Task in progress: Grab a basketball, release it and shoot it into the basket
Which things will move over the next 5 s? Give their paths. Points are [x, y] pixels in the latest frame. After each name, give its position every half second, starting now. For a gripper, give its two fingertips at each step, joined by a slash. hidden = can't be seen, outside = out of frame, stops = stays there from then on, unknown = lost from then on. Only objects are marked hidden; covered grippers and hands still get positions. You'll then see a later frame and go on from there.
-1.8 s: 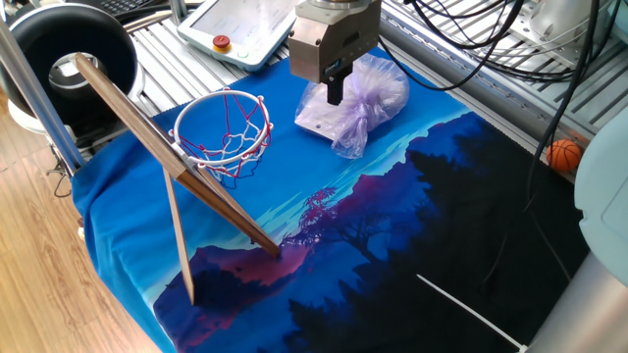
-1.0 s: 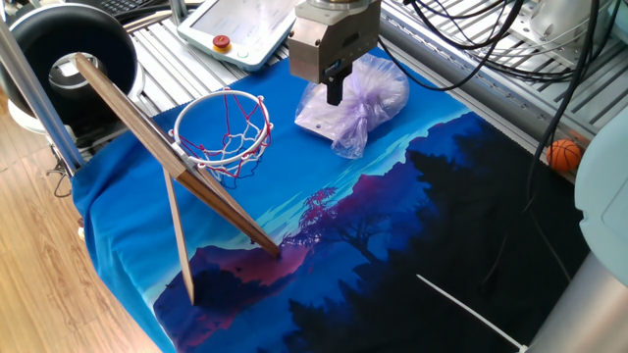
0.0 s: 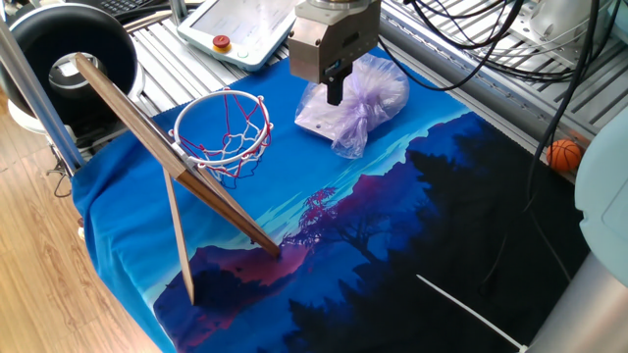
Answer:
gripper: [335, 104]/[339, 101] [335, 103]/[340, 101] [337, 104]/[341, 100] [334, 104]/[337, 101] [333, 91]/[335, 87] [337, 84]/[339, 80] [343, 82]/[344, 78] [357, 85]/[359, 81] [320, 81]/[322, 76] [312, 71]/[314, 66] [343, 64]/[345, 58]

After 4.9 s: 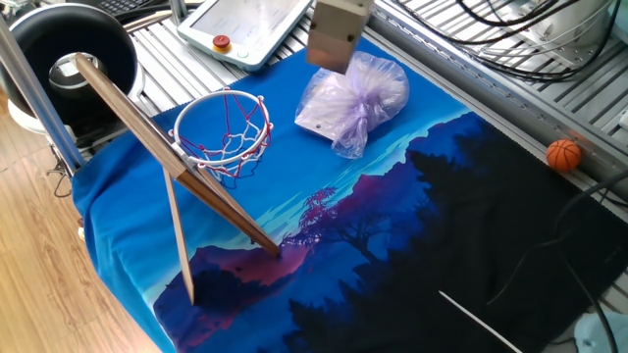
gripper: [333, 67]/[336, 62] [352, 69]/[354, 63] [382, 77]/[383, 72] [407, 98]/[407, 94] [411, 111]/[412, 106] [404, 110]/[405, 105] [420, 119]/[419, 109] [454, 134]/[449, 119] [458, 139]/[456, 124] [470, 141]/[466, 128] [516, 151]/[506, 133]

